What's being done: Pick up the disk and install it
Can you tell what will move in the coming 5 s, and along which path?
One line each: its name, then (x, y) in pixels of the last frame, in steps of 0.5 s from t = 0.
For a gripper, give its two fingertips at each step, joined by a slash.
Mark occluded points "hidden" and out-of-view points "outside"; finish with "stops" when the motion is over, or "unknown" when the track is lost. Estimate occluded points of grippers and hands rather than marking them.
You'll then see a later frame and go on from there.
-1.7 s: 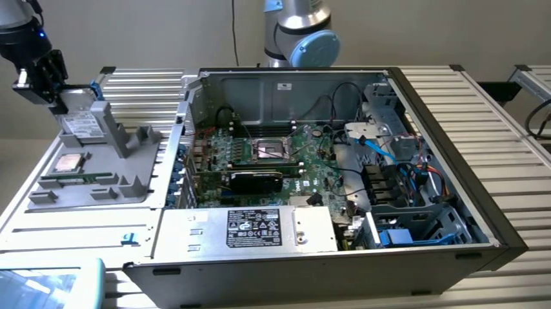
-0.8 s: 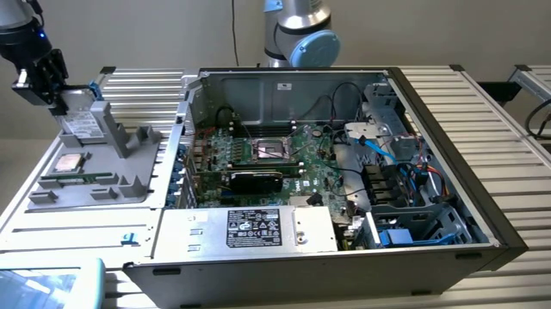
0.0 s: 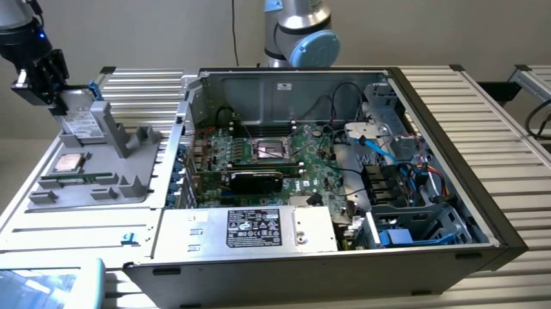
hard disk in blue caddy: (80, 114) (80, 114) (80, 114) (80, 114) (79, 113) (77, 109) (74, 102) (69, 92) (64, 82) (60, 72) (58, 63)
gripper: (70, 106)/(63, 117) (70, 106)/(63, 117) (69, 108)/(64, 116) (69, 108)/(64, 116) (69, 106)/(63, 114) (68, 104)/(63, 112) (64, 96)/(58, 104) (58, 87)/(52, 95) (52, 77)/(45, 85) (46, 66)/(39, 74) (42, 55)/(34, 63)

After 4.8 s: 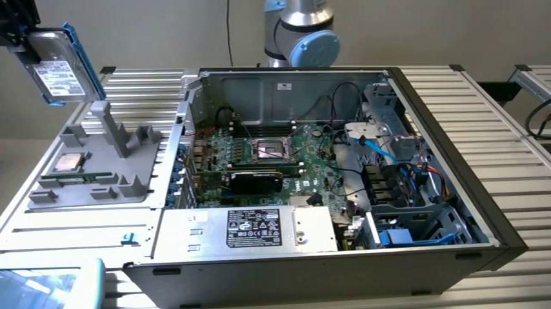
hard disk in blue caddy: (57, 66) (61, 59) (64, 52) (68, 45) (72, 38) (77, 31) (83, 25) (92, 19) (101, 17) (110, 16) (118, 17)
gripper: (43, 59)/(36, 67) (42, 49)/(35, 57) (46, 42)/(39, 50) (52, 35)/(45, 43) (58, 29)/(51, 37) (61, 22)/(54, 30) (67, 14)/(60, 22) (75, 8)/(68, 14) (84, 4)/(77, 11) (91, 3)/(85, 10) (101, 3)/(95, 10)

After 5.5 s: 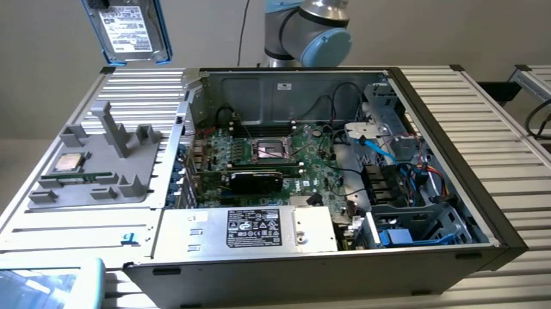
hard disk in blue caddy: (126, 17) (132, 18) (139, 19) (145, 20) (153, 21) (162, 24) (171, 26) (181, 29) (192, 32) (203, 35) (215, 38)
gripper: (107, 4)/(101, 11) (107, 4)/(101, 11) (115, 4)/(110, 11) (126, 4)/(121, 12) (133, 6)/(129, 14) (141, 9)/(137, 16) (152, 11)/(148, 19) (163, 14)/(159, 22) (174, 17)/(171, 25) (185, 19)/(182, 28) (196, 22)/(194, 31)

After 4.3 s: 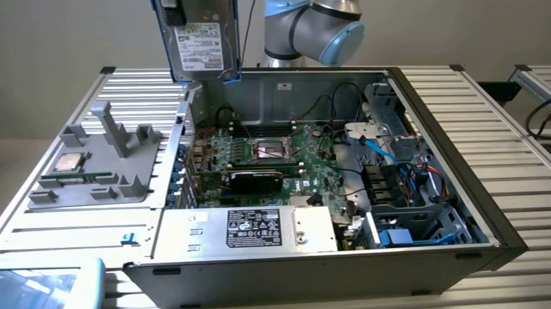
hard disk in blue caddy: (199, 34) (210, 37) (222, 39) (233, 41) (245, 44) (257, 45) (271, 48) (285, 51) (300, 55) (314, 59) (331, 63)
gripper: (180, 18)/(178, 27) (191, 21)/(189, 30) (202, 23)/(201, 32) (214, 25)/(213, 34) (226, 26)/(226, 36) (237, 28)/(237, 37) (250, 30)/(251, 40) (264, 33)/(266, 43) (277, 37)/(279, 48) (291, 41)/(294, 52) (307, 44)/(311, 55)

